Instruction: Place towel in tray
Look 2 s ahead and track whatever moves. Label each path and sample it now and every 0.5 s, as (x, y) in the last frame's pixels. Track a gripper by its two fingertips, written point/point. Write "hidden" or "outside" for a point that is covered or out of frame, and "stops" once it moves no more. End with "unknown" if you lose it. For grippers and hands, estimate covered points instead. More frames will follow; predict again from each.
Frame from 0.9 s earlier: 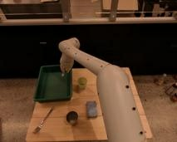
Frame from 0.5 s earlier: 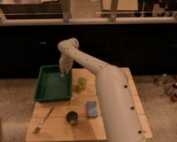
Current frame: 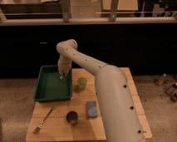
small pale blue towel: (62, 76) (61, 79) (59, 82) (58, 84) (57, 85)
robot's right gripper: (62, 74)/(61, 74) (61, 77)/(60, 77) (59, 81)/(58, 80) (61, 84)/(51, 82) (64, 84)/(46, 81)

